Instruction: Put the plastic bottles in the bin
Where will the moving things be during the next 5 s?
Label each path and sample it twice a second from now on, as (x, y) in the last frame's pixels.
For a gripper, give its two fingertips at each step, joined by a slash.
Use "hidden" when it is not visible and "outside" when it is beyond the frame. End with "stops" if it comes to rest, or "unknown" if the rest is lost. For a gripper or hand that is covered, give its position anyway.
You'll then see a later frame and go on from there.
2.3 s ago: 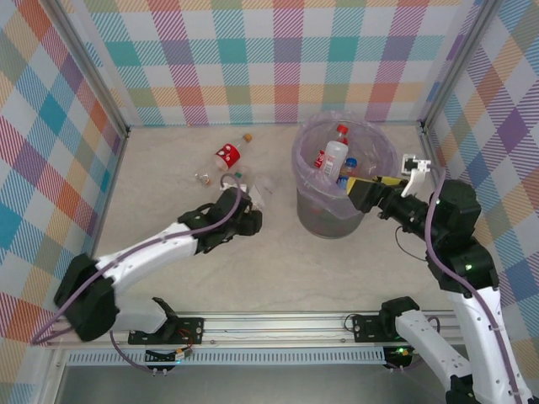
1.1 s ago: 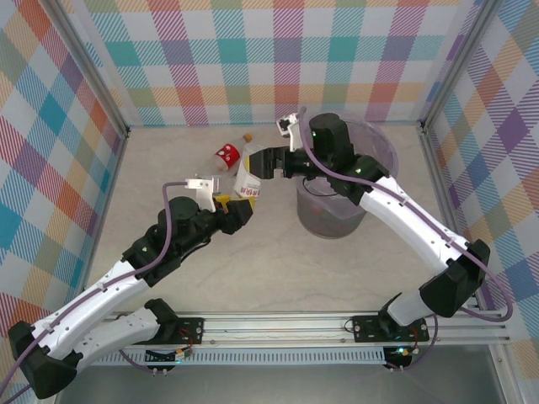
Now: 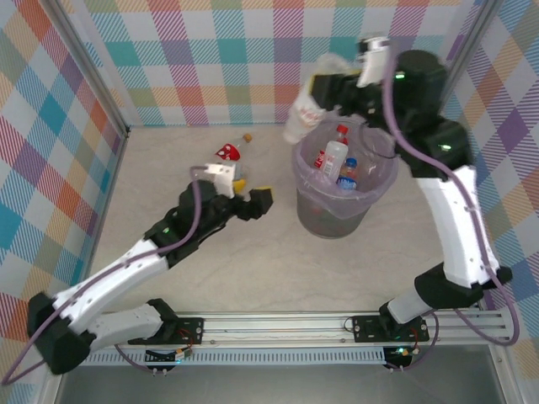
clear bottle with white label: (313, 100) (371, 112) (346, 135) (322, 158) (328, 150) (328, 151) (320, 174) (318, 168) stops
frosted white bottle: (333, 164) (333, 164) (339, 169) (345, 174) (348, 179) (348, 179) (336, 179) stops
cola bottle with red cap: (329, 154) (329, 154) (333, 157) (336, 159) (339, 159) (339, 159) (334, 154) stops
robot's left gripper: (245, 182)/(270, 189) (281, 175)/(304, 185) (282, 175)/(305, 182) (284, 176)/(306, 182) (282, 176)/(304, 182) (281, 176)/(303, 182) (279, 177)/(302, 183) (230, 171)/(263, 177) (203, 193)/(234, 198) (207, 193)/(232, 199) (216, 193)/(232, 197)
robot's right gripper: (312, 79)/(334, 76) (374, 86)/(397, 87) (321, 99)/(340, 100) (316, 136)/(335, 137) (335, 116)/(368, 115) (331, 120)/(349, 121) (321, 137)/(335, 138) (331, 130)/(359, 130) (351, 178)/(378, 174) (362, 204)/(389, 201) (363, 206)/(390, 204)

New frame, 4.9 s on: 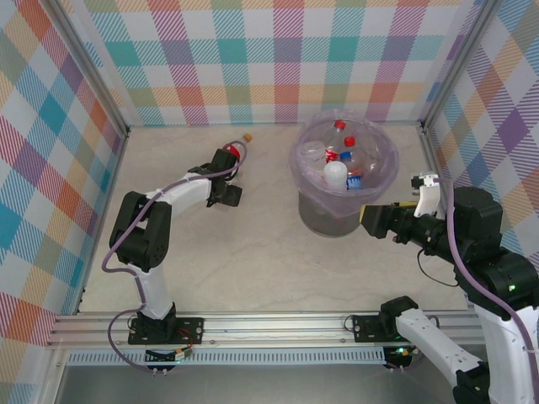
clear bottle with green neck band: (228, 185) (226, 185) (242, 183) (261, 190) (272, 192) (280, 186) (316, 161) (367, 142) (366, 156) (363, 168) (361, 170)
robot's left gripper: (215, 192)/(232, 197) (217, 196)/(231, 200) (228, 198)/(243, 202) (248, 203)/(263, 208) (263, 205)/(277, 211) (262, 201)/(281, 210) (244, 195)/(271, 207) (252, 207)/(281, 216) (240, 205)/(270, 212) (221, 182)/(250, 183) (205, 161)/(233, 159)
robot's right gripper: (363, 206)/(390, 204) (364, 205)/(391, 203) (341, 178)/(364, 175) (288, 166)/(312, 162) (271, 169)/(290, 167) (273, 166)/(283, 165) (297, 123)/(309, 119) (375, 113)/(391, 112) (358, 130)/(371, 128) (345, 143)/(367, 141) (353, 139)/(386, 137)

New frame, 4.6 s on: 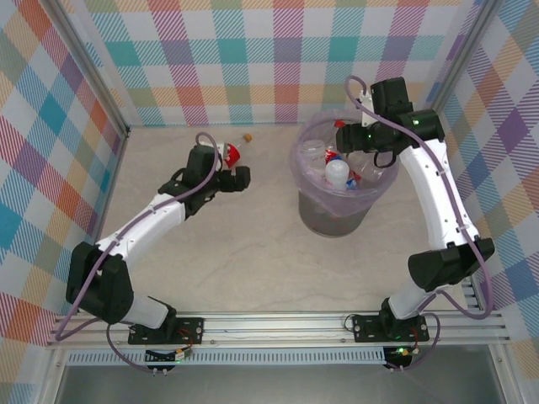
red-label bottle with orange cap: (223, 159) (223, 159) (224, 160) (225, 160) (221, 153) (216, 156) (245, 169) (265, 175) (275, 177) (296, 136) (364, 131)
robot's left gripper: (214, 173)/(243, 173) (206, 158)/(233, 157) (207, 164)/(232, 165) (209, 180)/(230, 181) (209, 181)/(226, 181) (202, 184)/(220, 182) (242, 199)/(259, 204) (258, 202)/(275, 210) (267, 201)/(283, 212) (267, 183)/(290, 196) (289, 181)/(307, 177)
robot's right gripper: (342, 142)/(368, 140) (357, 146)/(390, 143) (368, 170)/(401, 166) (363, 177)/(395, 175) (366, 182)/(397, 180) (345, 174)/(370, 172) (272, 168)/(294, 163) (264, 160)/(285, 157) (264, 158)/(278, 157) (299, 102)/(316, 98) (390, 91)/(415, 91)

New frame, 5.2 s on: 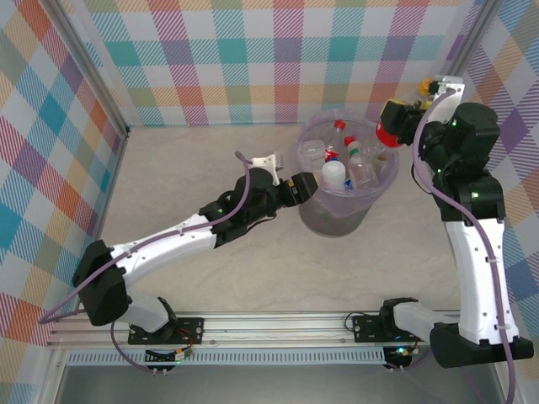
clear bottle with green neck band: (361, 169) (361, 169) (360, 170) (360, 170) (355, 171) (352, 176) stops
red-label bottle with orange cap: (391, 130) (382, 134) (366, 137) (349, 141) (342, 140) (336, 135) (338, 136) (367, 138) (370, 142) stops
frosted white bottle: (334, 177) (333, 177) (332, 177) (330, 177) (327, 178) (322, 183) stops
blue-label bottle with blue cap: (348, 179) (347, 179) (346, 179) (345, 179) (341, 180) (336, 185) stops
robot's left gripper: (298, 185)/(315, 179) (302, 188)/(320, 181) (302, 186)/(318, 180) (302, 183)/(317, 177) (297, 178)/(314, 173) (289, 171)/(306, 165) stops
robot's right gripper: (391, 101)/(415, 102) (387, 102)/(410, 101) (365, 102)/(384, 101) (342, 118)/(360, 115) (334, 120)/(353, 118) (323, 115)/(340, 113) (325, 114)/(344, 112) (372, 115)/(386, 128) (381, 121)/(408, 135) (398, 125)/(427, 138) (409, 107)/(436, 121)

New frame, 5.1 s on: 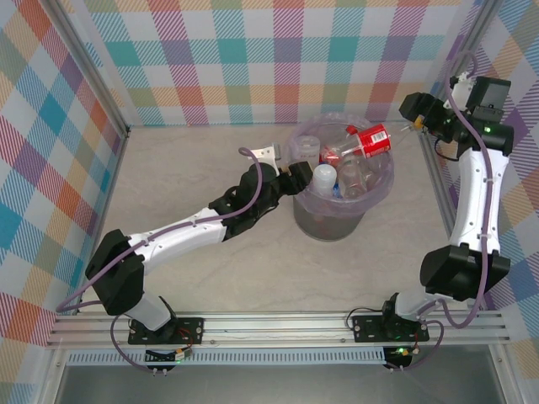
clear bottle with white label: (310, 163) (309, 163) (309, 163) (309, 163) (309, 163) (308, 163) (285, 170) (259, 177) stops
clear bottle with green neck band: (352, 178) (351, 179) (351, 181) (351, 181) (351, 181) (350, 181) (331, 185) (307, 189) stops
red-label bottle with orange cap: (370, 142) (363, 147) (350, 153) (346, 154) (345, 154) (344, 154) (320, 158) (294, 162) stops
grey bin with purple liner: (339, 175) (339, 175) (338, 175) (337, 175) (336, 175) (335, 175) (313, 179) (288, 184) stops
frosted white bottle: (323, 181) (326, 182) (329, 183) (330, 183) (330, 183) (330, 183) (310, 189) (285, 196) stops
cola bottle with red cap: (330, 157) (329, 157) (328, 157) (328, 157) (328, 157) (328, 157) (304, 161) (279, 167) stops
robot's left gripper: (290, 169)/(308, 165) (289, 169)/(309, 166) (274, 166)/(300, 162) (267, 167)/(293, 163) (197, 179)/(226, 173) (184, 196)/(214, 188) (172, 196)/(202, 186) (161, 202)/(191, 192) (154, 212)/(183, 201) (163, 207)/(191, 200) (168, 202)/(195, 198)
robot's right gripper: (405, 106)/(429, 120) (386, 115)/(408, 125) (370, 126)/(393, 134) (392, 119)/(418, 131) (383, 138)/(400, 153) (368, 142)/(383, 155) (342, 149)/(356, 160) (324, 147)/(342, 155) (379, 158)/(405, 170) (369, 197)/(397, 205) (358, 195)/(386, 197)

